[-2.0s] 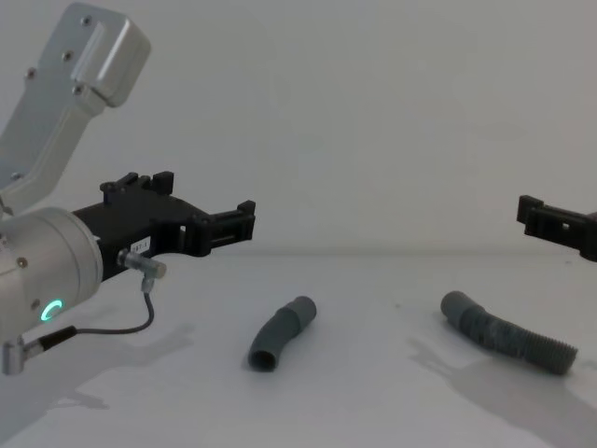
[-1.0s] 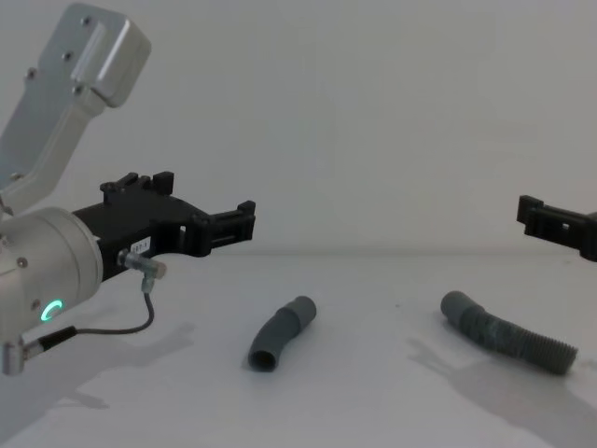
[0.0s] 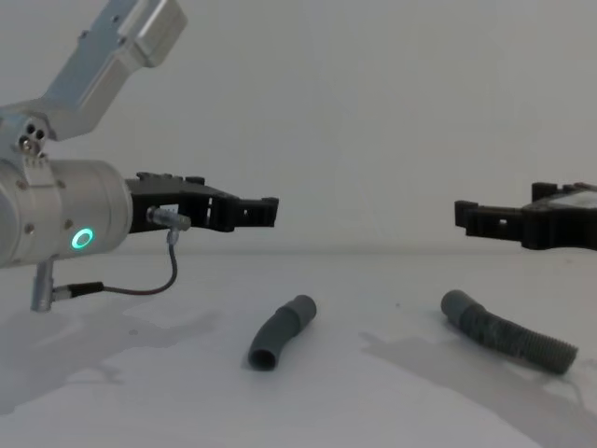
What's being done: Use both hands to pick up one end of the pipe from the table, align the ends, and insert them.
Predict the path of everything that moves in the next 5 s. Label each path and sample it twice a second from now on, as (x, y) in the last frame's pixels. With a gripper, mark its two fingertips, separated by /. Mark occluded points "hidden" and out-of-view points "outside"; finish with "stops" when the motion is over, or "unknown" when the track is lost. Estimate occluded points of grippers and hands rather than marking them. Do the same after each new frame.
left gripper: (272, 211)/(196, 189) (290, 249)/(213, 230) (301, 281)/(226, 259) (306, 304)/(234, 280) (305, 314)/(235, 288) (305, 321)/(237, 295) (312, 319)/(244, 293) (320, 317)/(251, 292) (325, 320)/(256, 294) (322, 335)/(253, 309) (318, 338)/(253, 315)
right gripper: (462, 216)/(541, 195) (432, 234)/(506, 215) (420, 261)/(492, 240) (419, 281)/(489, 260) (433, 292)/(503, 270) (445, 302)/(515, 280) (451, 311)/(520, 290) (458, 320)/(526, 299) (462, 328)/(529, 308) (461, 331)/(526, 311) (467, 331)/(522, 313)

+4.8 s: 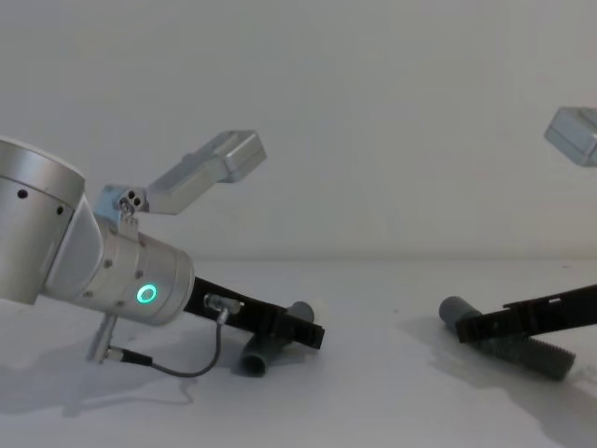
left gripper: (319, 338)/(251, 313) (315, 339)/(257, 318) (311, 339)/(261, 321) (308, 340)/(266, 323) (304, 340)/(270, 326) (300, 339)/(272, 327) stops
right gripper: (462, 331)/(525, 312) (474, 329)/(518, 315) (479, 328)/(513, 317) (484, 327)/(509, 318) (469, 329)/(520, 315) (459, 332)/(526, 311) (456, 333)/(523, 312) (461, 343)/(525, 322) (465, 354)/(528, 332) (473, 356)/(522, 336) (481, 356)/(514, 339)

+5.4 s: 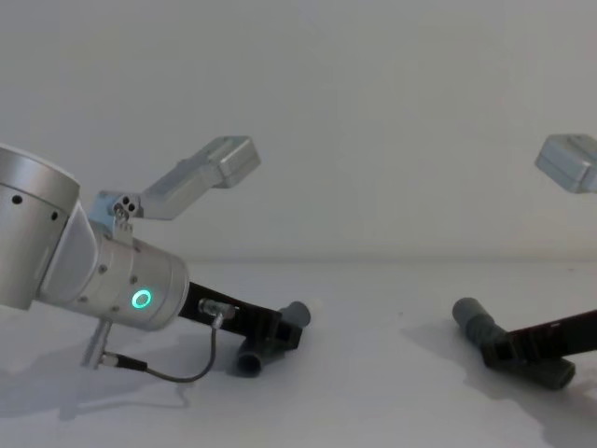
gray hose with white connector: (273, 336) (263, 313) (254, 251) (256, 196) (265, 166) (278, 140) (307, 129) (321, 129) (325, 130) stops
gray corrugated hose with socket: (509, 347) (519, 306) (533, 248) (538, 193) (535, 157) (533, 128) (532, 128) (540, 137) (534, 160) (530, 175) (531, 175)
left gripper: (296, 338)/(276, 329) (288, 318)/(270, 306) (278, 261)/(264, 242) (277, 207)/(266, 182) (281, 179)/(276, 150) (290, 155)/(291, 122) (318, 147)/(321, 110) (332, 148)/(334, 112) (335, 150)/(337, 113) stops
right gripper: (488, 356)/(507, 342) (498, 314)/(518, 298) (515, 260)/(540, 241) (525, 209)/(550, 186) (522, 175)/(545, 148) (520, 147)/(541, 116) (521, 149)/(540, 116) (535, 161)/(549, 125) (531, 181)/(537, 145) (528, 193)/(527, 159) (531, 191)/(526, 159)

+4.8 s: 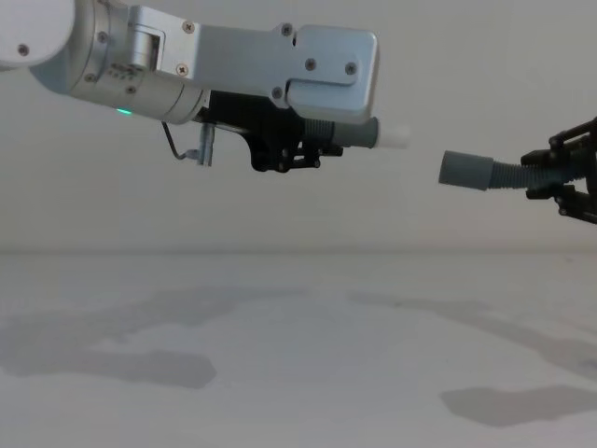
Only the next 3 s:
gray corrugated hose with socket: (530, 176) (532, 172) (518, 157) (504, 143) (492, 138) (486, 134) (484, 133)
right gripper: (530, 193)/(525, 161) (533, 189)/(526, 156) (519, 175)/(513, 141) (505, 161)/(499, 127) (492, 155)/(487, 121) (485, 152)/(480, 118) (483, 151)/(478, 117)

